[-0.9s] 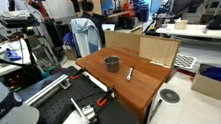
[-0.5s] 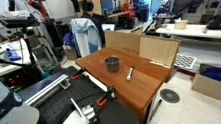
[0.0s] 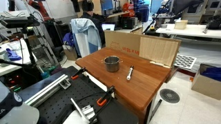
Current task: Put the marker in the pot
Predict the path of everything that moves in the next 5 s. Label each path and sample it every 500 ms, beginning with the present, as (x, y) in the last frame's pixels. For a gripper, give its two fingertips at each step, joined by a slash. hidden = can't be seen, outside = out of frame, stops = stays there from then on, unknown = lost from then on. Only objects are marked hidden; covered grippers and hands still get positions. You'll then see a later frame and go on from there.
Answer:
gripper: (90, 11)/(79, 12) (90, 11)/(79, 12) (92, 17)/(81, 17) (105, 31)/(90, 29) (112, 42)/(96, 38) (125, 53)/(109, 49) (137, 63)/(122, 59) (141, 69)/(126, 65) (141, 71)/(127, 67) (141, 75)/(128, 71) (140, 73)/(133, 71)

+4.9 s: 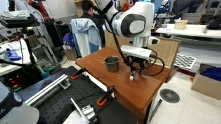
black and white marker: (133, 73) (135, 72) (134, 59) (127, 46) (118, 41) (113, 46) (113, 54) (114, 59) (114, 60) (113, 60) (112, 60)
gripper: (140, 74)/(132, 71) (138, 71)/(135, 70) (137, 60)/(135, 60) (131, 42)/(128, 41) (122, 37)/(119, 37) (116, 42)/(113, 42) (117, 51)/(115, 51) (118, 57)/(116, 56) (121, 57)/(113, 55) (124, 54)/(113, 51) (124, 45)/(112, 43)

